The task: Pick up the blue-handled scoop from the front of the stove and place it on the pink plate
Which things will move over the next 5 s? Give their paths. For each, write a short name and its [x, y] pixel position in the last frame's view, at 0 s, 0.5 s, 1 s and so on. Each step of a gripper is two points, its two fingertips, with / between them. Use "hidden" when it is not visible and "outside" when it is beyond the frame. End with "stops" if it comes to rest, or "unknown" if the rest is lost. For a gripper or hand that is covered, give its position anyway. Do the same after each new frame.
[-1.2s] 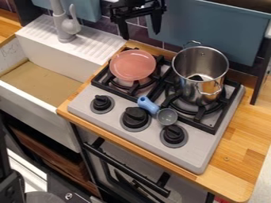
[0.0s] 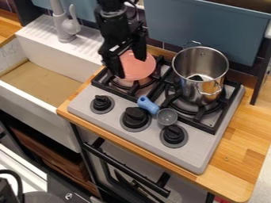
blue-handled scoop: [158, 111] [158, 111] [158, 111] [158, 111] [158, 111] [158, 111] [158, 111] [156, 108] [152, 102] [148, 92] [140, 66]
black robot gripper: [121, 78]/[142, 60] [124, 89]/[135, 67] [133, 95]/[144, 70] [140, 95]/[149, 72] [147, 103]/[157, 81] [147, 113]/[158, 90] [146, 119]/[156, 96] [147, 115]/[154, 97] [145, 109]/[151, 97] [142, 100]/[147, 92] [133, 76]/[138, 67]

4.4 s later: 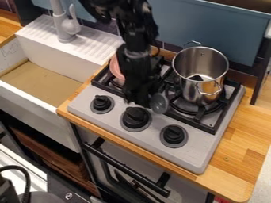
blue-handled scoop: [150, 97] [141, 71] [152, 50] [152, 43] [140, 46] [145, 54] [132, 56] [133, 62] stops
black robot gripper: [144, 105]/[148, 97] [135, 81]/[140, 72] [145, 60]/[150, 52] [145, 52]/[149, 45] [133, 54]/[138, 47] [140, 61]/[144, 55] [126, 63]/[131, 56] [126, 66]/[137, 57] [131, 62]/[146, 52] [136, 59]/[155, 48] [141, 56]/[165, 43]

